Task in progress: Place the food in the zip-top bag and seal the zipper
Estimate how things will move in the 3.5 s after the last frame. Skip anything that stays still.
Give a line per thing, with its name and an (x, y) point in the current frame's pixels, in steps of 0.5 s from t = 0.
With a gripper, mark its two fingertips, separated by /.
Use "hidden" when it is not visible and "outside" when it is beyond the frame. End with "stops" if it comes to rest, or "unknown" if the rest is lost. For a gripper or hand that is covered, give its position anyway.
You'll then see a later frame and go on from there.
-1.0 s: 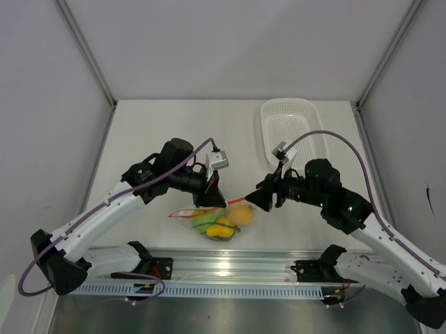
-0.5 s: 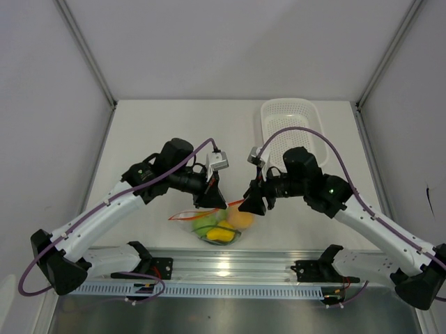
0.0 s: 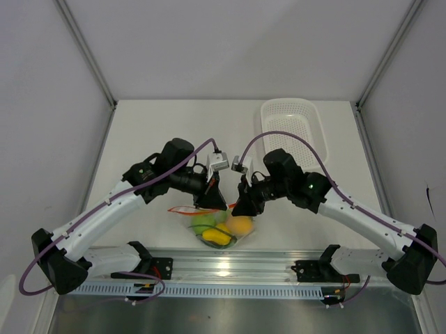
clear zip-top bag of food with red zipper: (217, 225) (226, 218) (234, 212) (236, 210) (231, 210) (223, 189) (221, 182) (220, 180)
robot's left gripper: (227, 206)/(227, 207) (227, 201)/(227, 201) (214, 198)/(214, 198) (199, 201)/(199, 201) (170, 197)/(191, 206) (158, 195)/(177, 205) (165, 200)/(182, 210) (182, 205)/(196, 213)
robot's right gripper: (232, 214)/(233, 211) (243, 202)/(243, 202) (256, 196)/(256, 196) (260, 196)/(260, 196) (255, 196)/(255, 196) (235, 156)/(239, 155) (236, 147)/(259, 142) (266, 185)/(291, 183)

